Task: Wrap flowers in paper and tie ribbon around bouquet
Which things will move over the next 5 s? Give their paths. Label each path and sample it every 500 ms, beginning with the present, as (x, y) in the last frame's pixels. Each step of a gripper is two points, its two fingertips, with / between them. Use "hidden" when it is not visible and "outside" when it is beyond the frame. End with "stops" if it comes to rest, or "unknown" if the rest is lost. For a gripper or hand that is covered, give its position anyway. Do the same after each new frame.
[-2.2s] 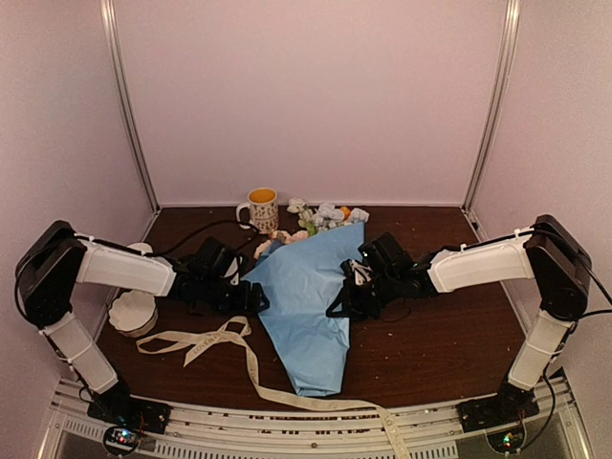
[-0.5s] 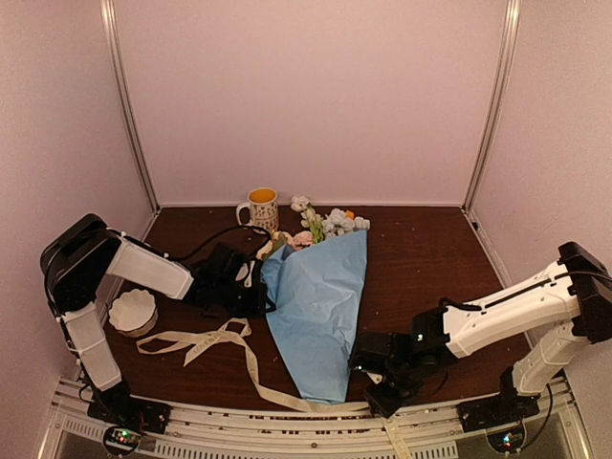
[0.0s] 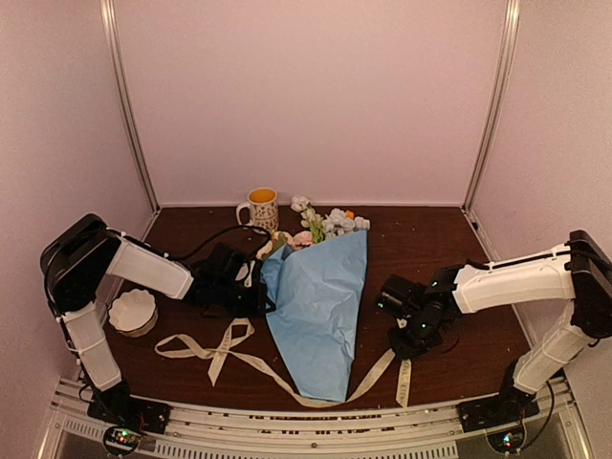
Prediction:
flower bouquet in blue paper: (317, 294) (317, 294) (317, 294) (317, 294) (309, 295) (305, 308) (308, 312) stops
cream printed ribbon: (268, 371) (302, 402) (306, 404) (306, 404) (306, 404) (306, 404) (306, 404) (308, 391) (315, 371) (319, 344) (306, 335)
robot's left gripper: (274, 308)/(274, 308) (274, 308)/(274, 308) (274, 308)/(274, 308) (274, 308)/(274, 308) (271, 306)/(271, 306) (268, 305)/(268, 305) (264, 316)/(264, 316) (264, 316)/(264, 316) (267, 311)/(267, 311) stops
robot's right gripper: (404, 353)/(405, 352) (426, 300)/(427, 300) (392, 293)/(430, 290) (329, 334)/(352, 337) (322, 333)/(326, 334) (315, 341)/(325, 344) (378, 312)/(401, 317) (411, 297)/(416, 299) (401, 218)/(402, 218) (404, 152)/(405, 152) (295, 300)/(296, 300)

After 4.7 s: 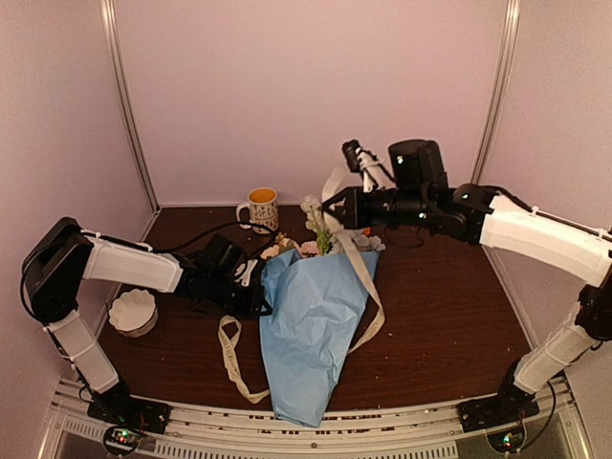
cream printed ribbon: (318, 335) (300, 335) (296, 335) (296, 335) (291, 324) (287, 314) (294, 319) (298, 324) (299, 325) (302, 325) (306, 323)
robot's left gripper: (271, 312)/(271, 312) (267, 311)/(273, 311) (219, 293)/(240, 295) (212, 328)/(223, 330) (219, 312)/(219, 312) (212, 244)/(212, 244) (250, 233)/(250, 233) (287, 274)/(287, 274) (289, 287)/(289, 287) (291, 285)/(291, 285) (279, 277)/(292, 289)
robot's right gripper: (326, 206)/(327, 206) (296, 318)/(296, 318) (298, 324)/(299, 324) (298, 324)/(299, 324) (298, 324)/(299, 324) (299, 325)/(299, 324) (291, 317)/(291, 317) (283, 303)/(289, 304) (293, 297)/(302, 299) (293, 293)/(299, 294) (308, 292)/(309, 292)

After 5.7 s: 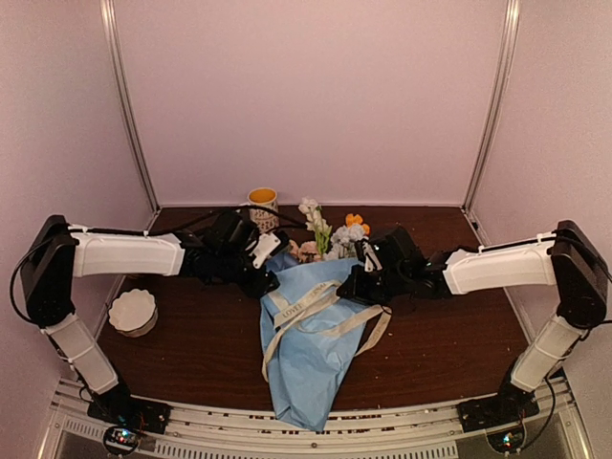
cream printed ribbon: (311, 320) (319, 327) (320, 328) (319, 327) (317, 327) (318, 327) (319, 325) (323, 323) (320, 320) stops
robot's left gripper: (265, 272)/(278, 286) (308, 301)/(310, 326) (305, 325)/(301, 354) (297, 316)/(296, 347) (303, 327)/(299, 352) (303, 315)/(303, 315) (304, 308)/(304, 308) (304, 307)/(304, 307) (301, 304)/(301, 304) stops
robot's right gripper: (339, 292)/(340, 292) (338, 299)/(338, 299) (337, 299)/(338, 299) (339, 300)/(339, 300) (339, 302)/(339, 302) (347, 322)/(347, 322) (344, 333)/(353, 329) (351, 320)/(367, 314) (334, 335)/(350, 327) (350, 312)/(352, 311) (356, 284)/(371, 282)

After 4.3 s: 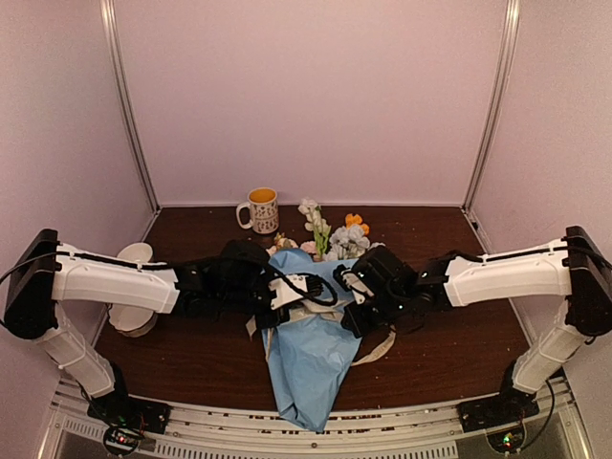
flower bouquet in blue paper: (314, 313) (314, 313) (314, 313) (313, 313) (312, 313) (312, 313) (312, 313) (316, 310) (320, 281) stops
robot's left gripper: (301, 304)/(301, 304) (299, 306)/(299, 306) (298, 309)/(298, 309) (298, 311)/(298, 311) (283, 287)/(292, 322) (237, 322)/(249, 339) (249, 325)/(249, 325) (204, 297)/(204, 297) (152, 303)/(152, 303) (122, 314)/(122, 314) (118, 319)/(118, 319)
robot's right gripper: (344, 323)/(346, 323) (353, 294)/(355, 293) (363, 291)/(380, 290) (343, 316)/(352, 316) (347, 310)/(348, 310) (347, 313)/(348, 313) (349, 312)/(350, 312) (411, 259)/(411, 260) (479, 295)/(480, 295) (495, 318)/(496, 318) (495, 323)/(495, 323)

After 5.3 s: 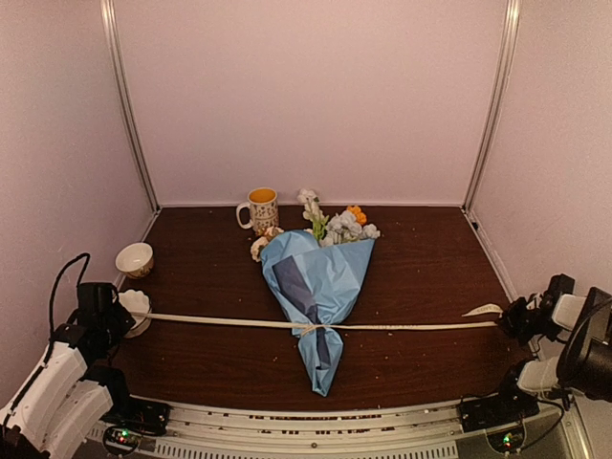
flower bouquet in blue paper: (317, 280) (317, 281) (317, 281) (317, 281) (317, 281) (317, 281) (317, 281) (315, 281) (308, 277) (302, 274) (301, 273)
cream printed ribbon: (316, 327) (313, 326) (311, 326) (314, 326) (318, 326) (318, 327) (318, 327) (316, 327) (299, 323) (295, 323) (302, 324)
robot's left gripper: (118, 320)/(118, 320) (130, 289)/(130, 289) (150, 246)/(150, 246) (183, 260)/(183, 260) (194, 294)/(226, 307) (243, 306)/(264, 339) (264, 313)/(274, 345) (277, 319)/(277, 319) (261, 311)/(261, 311) (245, 307)/(245, 307) (241, 308)/(241, 308)
robot's right gripper: (499, 321)/(499, 321) (468, 268)/(468, 268) (407, 206)/(408, 206) (401, 246)/(401, 246) (410, 276)/(434, 269) (363, 332)/(383, 317) (345, 344)/(357, 332) (346, 345)/(347, 344) (354, 352)/(355, 352) (372, 362)/(372, 361) (369, 353)/(369, 353)

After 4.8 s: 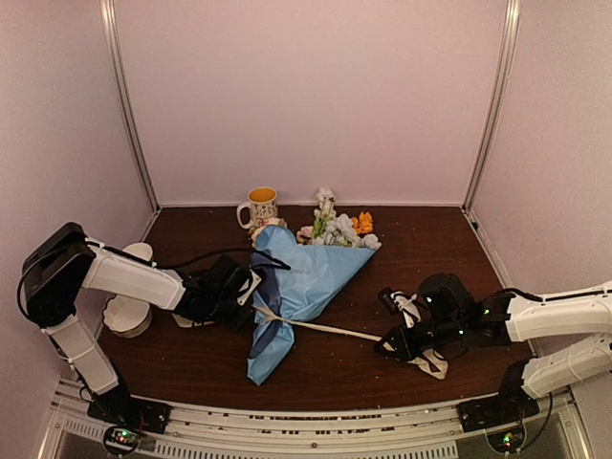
cream printed ribbon: (301, 324) (304, 322) (325, 314) (335, 324) (339, 328) stops
robot's left gripper: (243, 309)/(243, 309) (243, 312)/(243, 312) (264, 310)/(264, 310) (285, 323)/(285, 323) (297, 312)/(297, 312) (285, 303)/(285, 303) (287, 306)/(287, 306) (273, 309)/(280, 320) (272, 308)/(272, 308) (285, 301)/(285, 301) (287, 302)/(287, 302)
robot's right gripper: (375, 350)/(375, 350) (383, 334)/(383, 334) (411, 325)/(411, 325) (413, 319)/(429, 319) (332, 297)/(342, 288) (292, 309)/(299, 299) (287, 316)/(289, 313) (289, 314)/(290, 313) (292, 317)/(293, 316) (297, 313)/(306, 302) (287, 299)/(291, 294)

